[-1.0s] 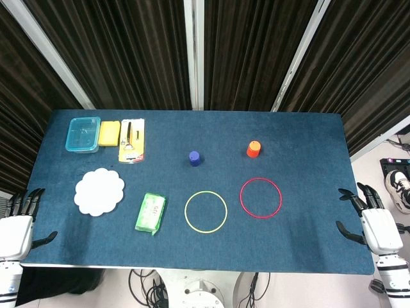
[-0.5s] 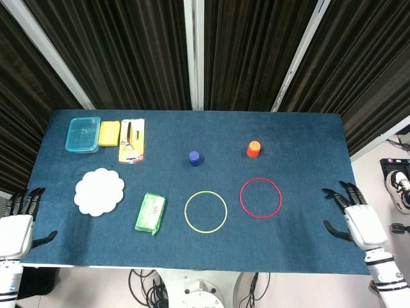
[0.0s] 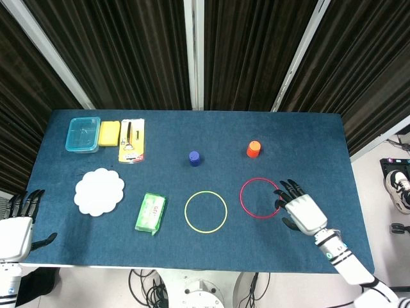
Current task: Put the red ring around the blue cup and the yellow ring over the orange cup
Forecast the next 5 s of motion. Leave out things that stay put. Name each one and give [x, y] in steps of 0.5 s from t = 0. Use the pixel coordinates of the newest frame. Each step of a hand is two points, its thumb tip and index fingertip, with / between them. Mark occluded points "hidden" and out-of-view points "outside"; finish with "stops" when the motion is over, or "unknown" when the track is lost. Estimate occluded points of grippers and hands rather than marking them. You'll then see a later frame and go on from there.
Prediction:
red ring: [261, 198] [261, 198] [258, 199] [263, 198] [254, 183] [220, 165] [203, 167] [197, 168] stops
right robot hand: [283, 219]/[276, 207] [275, 217]/[270, 210] [271, 216]/[268, 211] [269, 213]/[267, 209] [264, 201]/[262, 196] [237, 179]/[233, 173] [220, 179]/[212, 161] [229, 198]/[217, 180] [236, 218]/[224, 206] [228, 221]/[221, 215] [225, 219]/[220, 216]

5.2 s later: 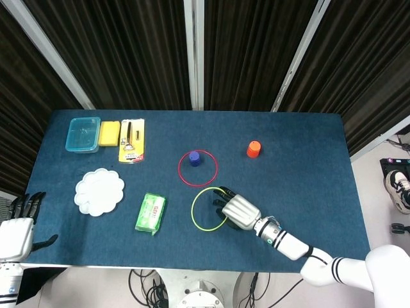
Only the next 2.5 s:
yellow ring: [210, 209] [227, 182] [256, 148] [256, 146] [259, 149] [261, 153]
right robot hand: [225, 219]/[220, 216] [238, 198]/[235, 193] [264, 168]/[262, 164] [264, 168]/[262, 161] [267, 176]/[264, 162] [268, 178]/[265, 163]

